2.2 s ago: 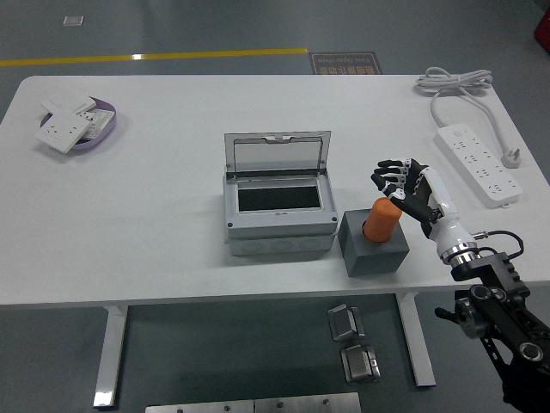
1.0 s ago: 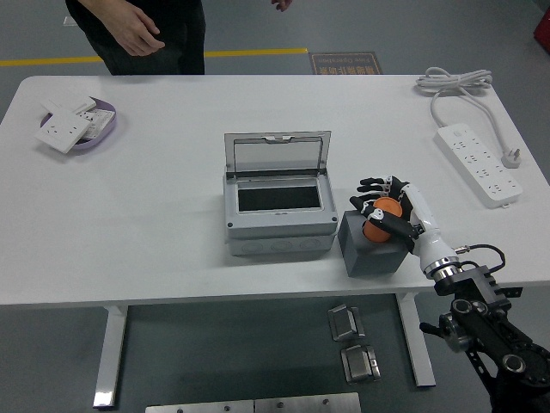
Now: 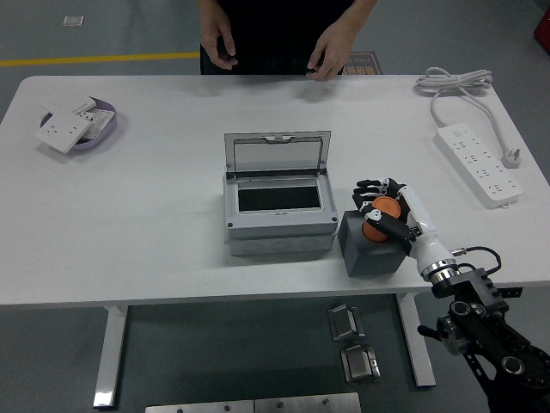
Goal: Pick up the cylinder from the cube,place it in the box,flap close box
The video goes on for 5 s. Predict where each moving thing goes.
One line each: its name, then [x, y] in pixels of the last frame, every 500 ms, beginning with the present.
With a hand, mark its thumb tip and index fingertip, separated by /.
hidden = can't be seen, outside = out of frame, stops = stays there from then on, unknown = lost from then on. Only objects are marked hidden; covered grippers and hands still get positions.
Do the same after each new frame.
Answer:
orange cylinder: [381, 219] [381, 219] [381, 219] [379, 219] [378, 220] [378, 219] [380, 211] [358, 188] [310, 177] [272, 175] [268, 168]
grey box with transparent flap: [279, 196] [279, 196] [279, 196] [279, 196] [279, 196] [279, 196] [279, 196] [279, 190] [278, 185] [278, 182] [278, 180]
grey cube with round hole: [373, 242] [373, 242] [373, 242] [371, 243] [370, 244] [370, 244] [372, 241] [370, 233] [369, 228] [368, 225] [368, 223]
white table: [270, 189] [270, 189] [270, 189] [270, 189] [270, 189] [270, 189] [270, 189] [269, 184] [269, 179] [269, 175] [269, 174]
black and white robot hand: [354, 195]/[357, 184] [352, 195]/[358, 179] [352, 201]/[358, 185] [349, 205]/[356, 188] [347, 210]/[354, 189] [355, 202]/[356, 187] [360, 198]/[358, 184] [337, 184]/[332, 169] [288, 185]/[282, 163] [249, 189]/[241, 165] [246, 182]/[237, 160]
human hand on the left: [233, 54]/[231, 68] [229, 65]/[223, 79] [234, 71]/[227, 88] [230, 82]/[221, 98] [162, 83]/[174, 77] [162, 83]/[174, 77] [162, 83]/[174, 77] [160, 81]/[173, 75] [160, 78]/[173, 72] stops
human hand on the right: [309, 67]/[308, 75] [301, 65]/[299, 74] [302, 69]/[302, 77] [312, 76]/[317, 84] [370, 85]/[358, 77] [370, 85]/[358, 77] [370, 85]/[358, 77] [368, 81]/[356, 73] [367, 78]/[355, 71] stops

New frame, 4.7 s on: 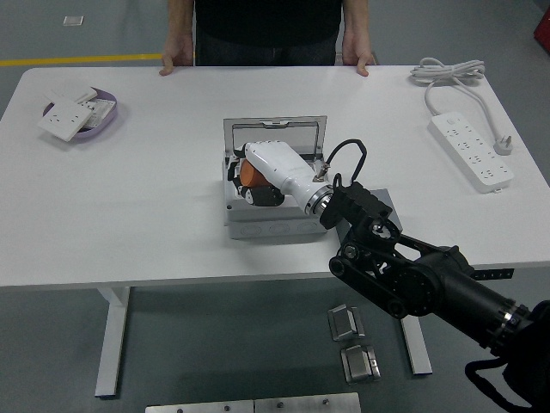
orange cylinder: [262, 175] [272, 166] [279, 164] [281, 168] hidden hidden hidden hidden hidden hidden hidden
grey box with transparent flap: [278, 180] [278, 180] [278, 180] [278, 180] [278, 180] [278, 180] [278, 180] [278, 180] [278, 189] stops
black and white robot hand: [240, 188]/[230, 165] [249, 179]/[241, 158] [257, 177]/[248, 155] [262, 182]/[251, 157] [255, 189]/[243, 154] [226, 160]/[232, 132] [251, 118]/[255, 92] [286, 138]/[283, 114] [260, 164]/[260, 137] [251, 184]/[247, 153] [253, 200]/[250, 170]
human hand on the left: [161, 74]/[174, 69] [168, 75]/[177, 71] [209, 78]/[203, 85] [260, 92]/[254, 108] [256, 103]/[253, 120] [201, 89]/[198, 97] [190, 79]/[192, 92] [187, 77]/[187, 89] [184, 64]/[181, 74] [174, 65]/[175, 74] [168, 59]/[169, 68]
human hand on the right: [366, 76]/[355, 69] [357, 77]/[349, 73] [315, 88]/[320, 95] [275, 114]/[283, 125] [273, 122]/[285, 131] [259, 131]/[260, 151] [253, 116]/[261, 151] [255, 116]/[260, 152] [252, 114]/[253, 145] [250, 111]/[250, 145] [250, 112]/[253, 152]

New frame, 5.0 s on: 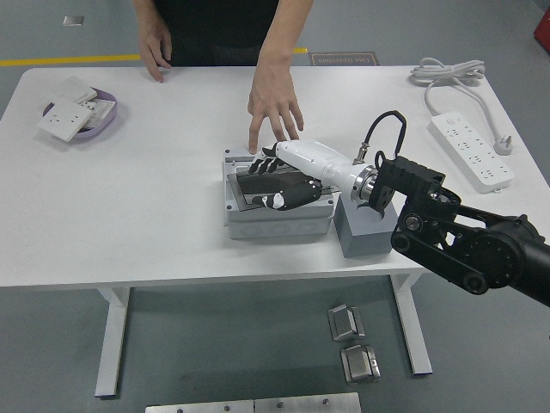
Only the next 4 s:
black and white robot hand: [253, 200]/[250, 170] [278, 168]/[279, 140] [323, 139]/[327, 115] [369, 119]/[375, 99] [370, 130]/[376, 112] [368, 148]/[373, 131] [372, 145]/[377, 127] stops
human hand on the left: [168, 59]/[169, 68] [87, 64]/[78, 70] outside outside outside outside outside outside outside

